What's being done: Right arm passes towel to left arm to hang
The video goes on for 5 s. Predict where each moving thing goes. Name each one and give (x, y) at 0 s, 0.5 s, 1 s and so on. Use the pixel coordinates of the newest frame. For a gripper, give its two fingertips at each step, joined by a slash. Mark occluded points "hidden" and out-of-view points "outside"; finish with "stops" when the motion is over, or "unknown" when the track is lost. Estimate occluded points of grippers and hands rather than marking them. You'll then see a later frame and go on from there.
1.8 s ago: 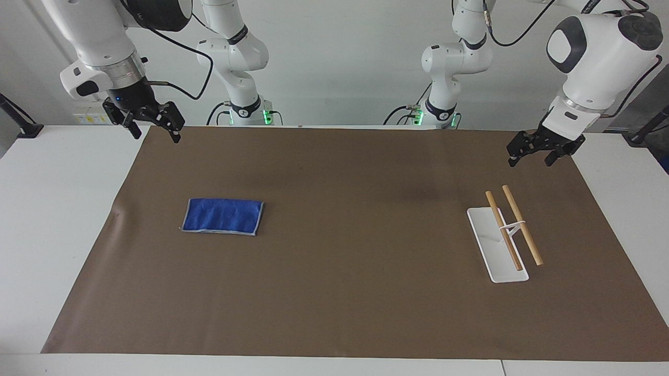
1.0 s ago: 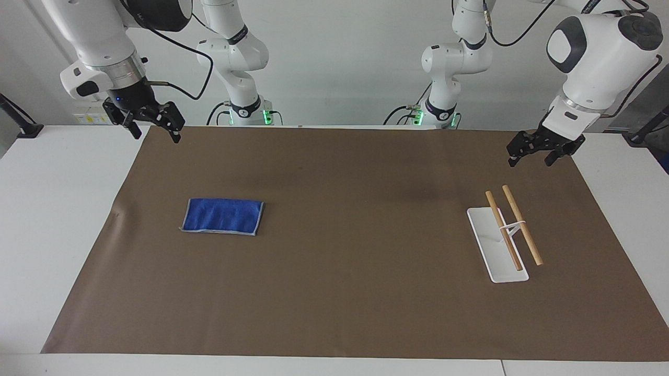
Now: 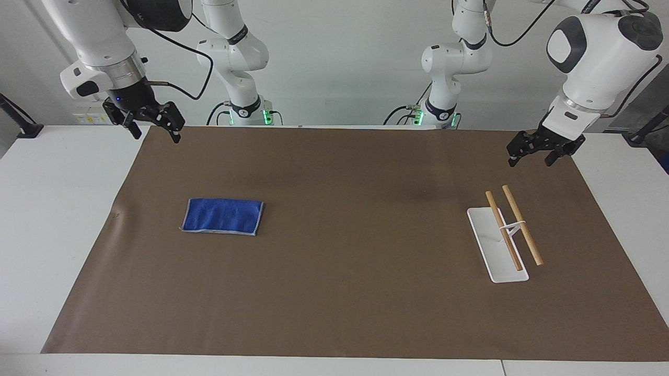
robot's right gripper: (140, 136)/(176, 140) (140, 136)/(176, 140) (140, 136)/(176, 140) (140, 136)/(176, 140) (140, 137)/(177, 141) (142, 145)/(178, 149) (169, 177)/(202, 180) (187, 196)/(217, 197) (195, 212)/(223, 213) stops

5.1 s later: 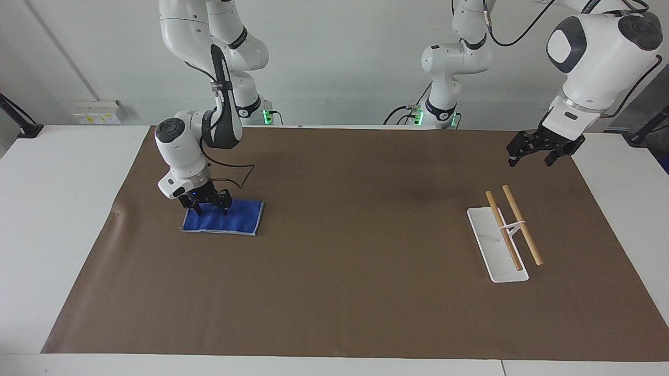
blue towel: (223, 216) (223, 217) (220, 215) (226, 212) (253, 204) (294, 188) (324, 180) (354, 172) (363, 166) (377, 171) (386, 175)
robot's left gripper: (513, 164)/(547, 163) (513, 164)/(547, 163) (513, 164)/(547, 163) (513, 164)/(547, 163) (513, 164)/(547, 163) (513, 163)/(547, 162) (513, 163)/(547, 162) (507, 160)/(540, 157) (477, 179)/(490, 162) (438, 180)/(435, 160) (422, 179)/(413, 159)
robot's right gripper: (200, 214)/(225, 213) (209, 216)/(212, 216) (210, 210)/(211, 210) (216, 203)/(217, 203) (243, 195)/(244, 195) (284, 181)/(284, 181) (313, 171)/(314, 171) (343, 162)/(344, 163) (347, 157)/(347, 158) (358, 160)/(358, 161) (371, 167)/(371, 167)

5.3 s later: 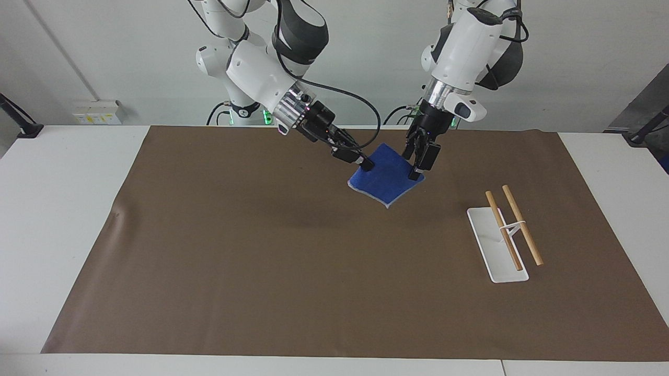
blue towel: (386, 175) (384, 175) (382, 174) (414, 190) (452, 210) (466, 213) (501, 217) (521, 216) (524, 221) (520, 225) (518, 226)
robot's left gripper: (413, 179)/(406, 160) (412, 180)/(405, 161) (410, 177)/(409, 176) (414, 179)/(414, 179) (453, 195)/(452, 194) (498, 206)/(498, 206) (530, 204)/(530, 203) (565, 199)/(565, 198) (572, 211)/(572, 210) (568, 227)/(568, 227) (566, 231)/(566, 230)
robot's right gripper: (371, 167)/(371, 168) (371, 167)/(371, 168) (371, 167)/(371, 168) (370, 167)/(370, 169) (331, 181)/(336, 185) (254, 206)/(280, 206) (209, 189)/(244, 193) (182, 145)/(217, 153) (145, 131)/(180, 138) stops

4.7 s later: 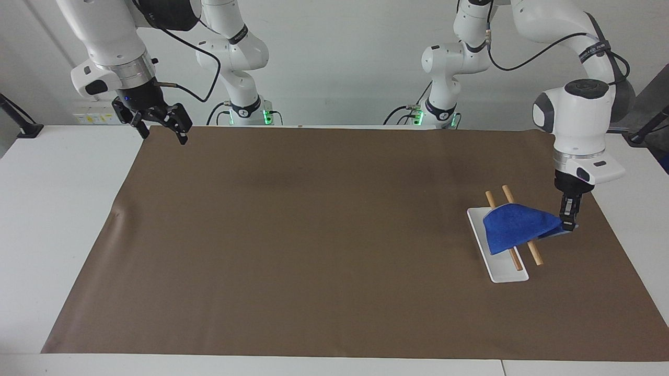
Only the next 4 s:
robot's left gripper: (569, 228)/(569, 228) (561, 234)/(561, 234) (564, 243)/(567, 233) (572, 243)/(577, 227) (547, 230)/(560, 215) (520, 193)/(540, 183) (512, 159)/(537, 153) (511, 158)/(547, 154) (520, 167)/(557, 164)

